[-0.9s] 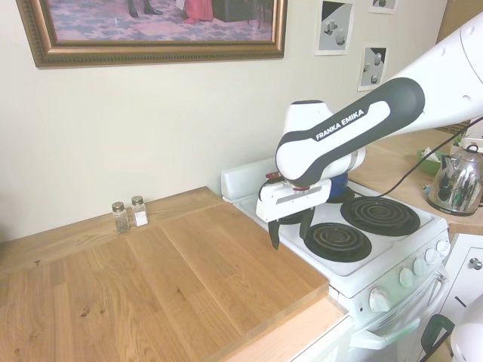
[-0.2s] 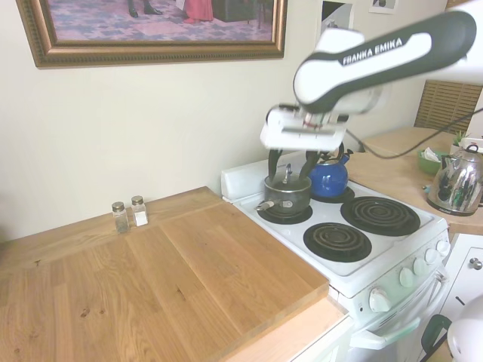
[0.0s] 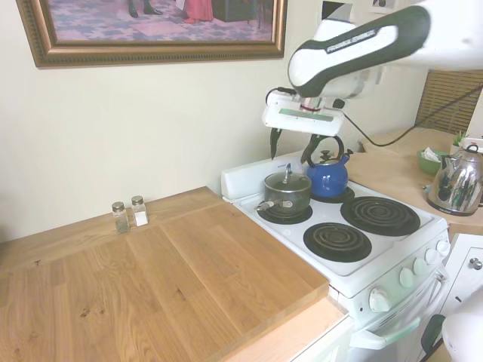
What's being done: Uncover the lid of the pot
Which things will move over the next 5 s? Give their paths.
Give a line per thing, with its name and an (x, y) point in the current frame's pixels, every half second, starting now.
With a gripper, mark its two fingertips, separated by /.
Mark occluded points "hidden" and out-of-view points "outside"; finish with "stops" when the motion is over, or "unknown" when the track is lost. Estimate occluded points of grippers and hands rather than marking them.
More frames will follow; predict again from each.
glass pot lid: (288, 181) (288, 181) (288, 181) (288, 181) (287, 180) (284, 172) (260, 169) (225, 197) (206, 240) stops
robot gripper: (272, 159)/(301, 163) (271, 162)/(298, 167) (273, 164)/(293, 167) (281, 167)/(291, 169) (285, 169)/(289, 170) (281, 160)/(286, 161) (257, 155)/(261, 155) (221, 184)/(226, 183) (202, 228)/(207, 225) stops

